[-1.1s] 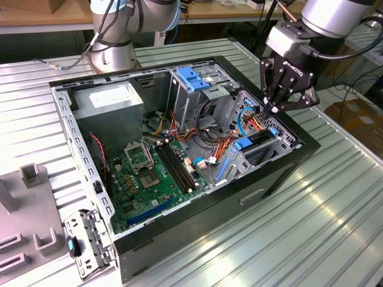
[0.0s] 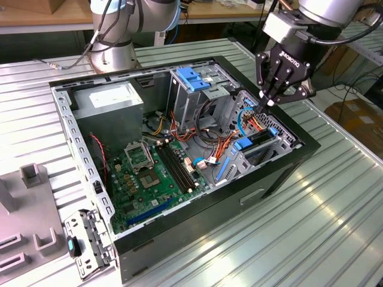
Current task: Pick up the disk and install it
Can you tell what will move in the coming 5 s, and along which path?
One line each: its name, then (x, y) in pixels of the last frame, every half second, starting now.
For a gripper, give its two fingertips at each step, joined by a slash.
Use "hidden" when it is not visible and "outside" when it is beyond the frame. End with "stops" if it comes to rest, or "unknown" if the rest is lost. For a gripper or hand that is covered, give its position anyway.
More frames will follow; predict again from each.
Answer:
gripper: (263, 109)/(263, 110) (264, 106)/(264, 107) (263, 103)/(263, 103) (259, 100)/(260, 100) (259, 101)/(259, 101) (257, 102)/(263, 105) (258, 104)/(264, 107) (256, 104)/(261, 107) (255, 106)/(260, 108) (256, 108)/(262, 110) (259, 111)/(259, 111)

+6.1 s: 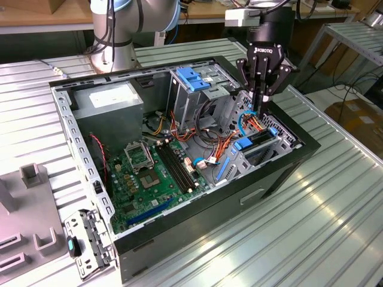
gripper: (258, 110)/(264, 112) (258, 112)/(263, 114) (256, 114)/(262, 116) (257, 116)/(260, 117) (259, 120)/(262, 121) (259, 124)/(261, 125) (257, 126)/(259, 127) (255, 127)/(258, 129) (254, 127)/(256, 128) stops

